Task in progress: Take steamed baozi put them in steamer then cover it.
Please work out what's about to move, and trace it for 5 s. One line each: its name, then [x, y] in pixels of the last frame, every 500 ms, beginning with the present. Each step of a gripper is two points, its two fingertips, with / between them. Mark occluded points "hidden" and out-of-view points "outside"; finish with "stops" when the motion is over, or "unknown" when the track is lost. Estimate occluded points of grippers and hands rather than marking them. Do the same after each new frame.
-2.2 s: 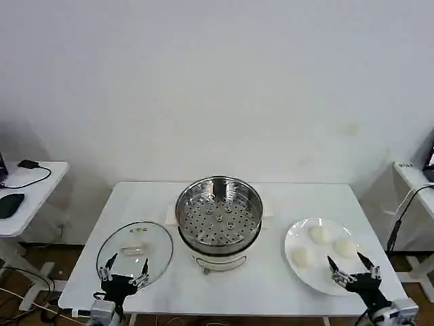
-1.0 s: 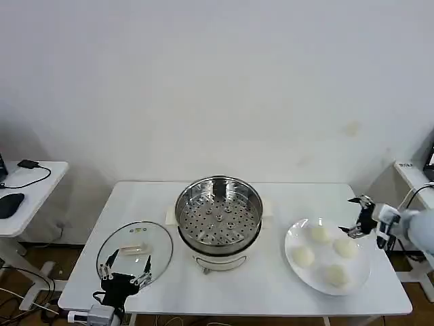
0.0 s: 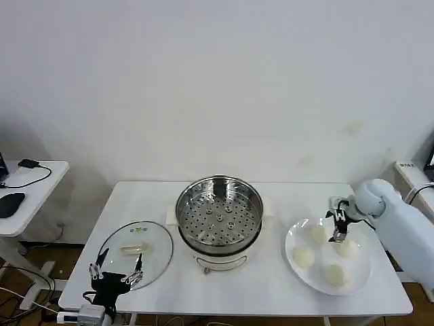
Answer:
white baozi: [319, 234] [318, 234] [318, 233] [317, 232] [320, 221] [294, 190] [247, 173] [222, 177] [216, 185] [218, 191] [218, 193]
robot's left gripper: [113, 245]/[142, 249] [111, 245]/[140, 249] [111, 244]/[140, 248] [112, 244]/[141, 248] [111, 241]/[140, 245] [107, 236]/[136, 240] [105, 234]/[134, 237] [99, 237]/[129, 240] [102, 244]/[131, 245] [103, 246]/[133, 248] [105, 250]/[134, 251]
robot's right gripper: [324, 241]/[322, 221] [320, 243]/[318, 224] [318, 245]/[317, 227] [320, 241]/[319, 229] [317, 223]/[317, 210] [280, 189]/[280, 176] [233, 180]/[233, 167] [215, 187]/[211, 174] [221, 195]/[209, 185] [227, 197]/[213, 192] [222, 202]/[208, 198]

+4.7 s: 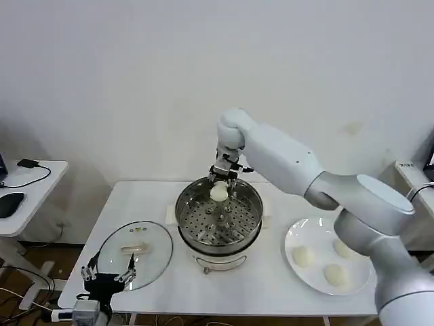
robot's left gripper: [103, 248]/[133, 250] [105, 250]/[134, 252] [105, 250]/[135, 252] [107, 250]/[136, 252] [110, 248]/[139, 250] [113, 242]/[142, 245] [117, 240]/[146, 244] [119, 238]/[149, 242] [114, 241]/[144, 245] stops
robot's right gripper: [224, 199]/[210, 195] [221, 202]/[207, 198] [222, 203]/[205, 197] [224, 199]/[204, 192] [227, 188]/[208, 177] [257, 177]/[242, 159] [302, 192]/[294, 171] [325, 238]/[319, 215] [323, 261]/[318, 238] [316, 265]/[311, 243] [305, 268]/[301, 247]

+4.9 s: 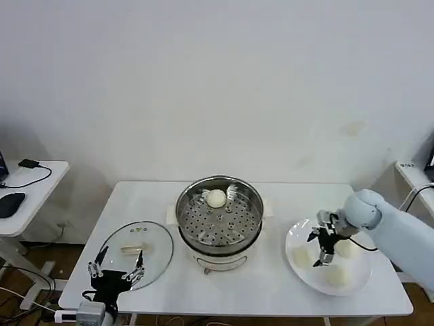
white baozi: [303, 257] [303, 257] [303, 257] [305, 248] [303, 225] [282, 195] [249, 188] [213, 196] [196, 208] [195, 216] [196, 218]
robot's left gripper: [112, 243]/[142, 246] [110, 242]/[140, 245] [111, 242]/[141, 245] [111, 240]/[141, 243] [107, 238]/[137, 241] [107, 238]/[138, 240] stops
robot's right gripper: [307, 267]/[303, 246] [301, 269]/[296, 248] [301, 267]/[298, 250] [303, 261]/[299, 244] [302, 231]/[299, 214] [275, 201]/[271, 183] [234, 193]/[230, 175] [203, 207]/[199, 190] [192, 223]/[189, 207] [194, 229]/[191, 213] [195, 230]/[191, 210]

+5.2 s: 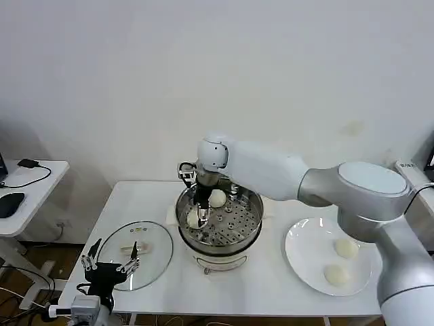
white baozi: [336, 275] [336, 275] [336, 275] [336, 275] [336, 275] [336, 275] [336, 275] [336, 275] [337, 275] [337, 275] [339, 263]
robot's left gripper: [105, 235]/[136, 237] [112, 236]/[142, 238] [116, 236]/[145, 239] [118, 238]/[147, 241] [120, 242]/[149, 245] [117, 243]/[147, 246] [117, 241]/[146, 244] stops
robot's right gripper: [196, 226]/[192, 207] [229, 205]/[224, 185] [280, 203]/[275, 182] [322, 229]/[315, 206] [342, 264]/[332, 241] [344, 278]/[334, 255] [345, 285]/[334, 262] [343, 289]/[332, 267] [342, 290]/[332, 268] [341, 288]/[333, 271] [342, 276]/[336, 261]

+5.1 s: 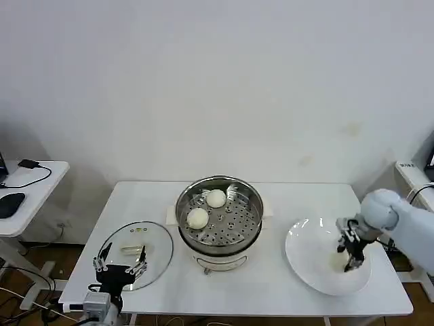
white baozi: [340, 261] [296, 229] [253, 197] [226, 186] [224, 209] [222, 231] [221, 233] [219, 235] stops
robot's left gripper: [115, 239]/[144, 242] [113, 240]/[142, 242] [110, 243]/[139, 246] [107, 246]/[137, 248] [104, 245]/[134, 246] [105, 244]/[134, 245] [104, 244]/[134, 245] [104, 244]/[134, 245] [105, 241]/[135, 242] [112, 237]/[141, 240] [115, 234]/[145, 237]
robot's right gripper: [341, 269]/[335, 254] [309, 209]/[304, 194] [249, 174]/[239, 159] [222, 199]/[206, 191] [228, 222]/[211, 219] [230, 235]/[213, 233] [229, 241]/[211, 239] [232, 242]/[208, 239] [234, 217]/[211, 209] [255, 182]/[237, 162] [310, 188]/[301, 165]

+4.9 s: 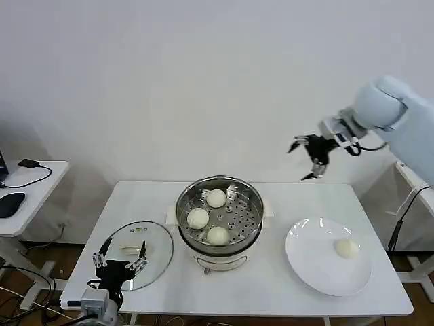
white baozi: [346, 248] [346, 248] [346, 248] [346, 248] [346, 248] [346, 248] [346, 248] [345, 247] [346, 243] [325, 210] [282, 176]
robot's right gripper: [301, 182]/[291, 159] [335, 223]/[327, 200] [345, 248]/[337, 226] [351, 260]/[342, 239] [350, 261]/[341, 240] [348, 259]/[339, 239] [349, 261]/[339, 241] [347, 259]/[338, 242] [347, 256]/[339, 240] [330, 225]/[325, 208] [279, 180]/[276, 163]

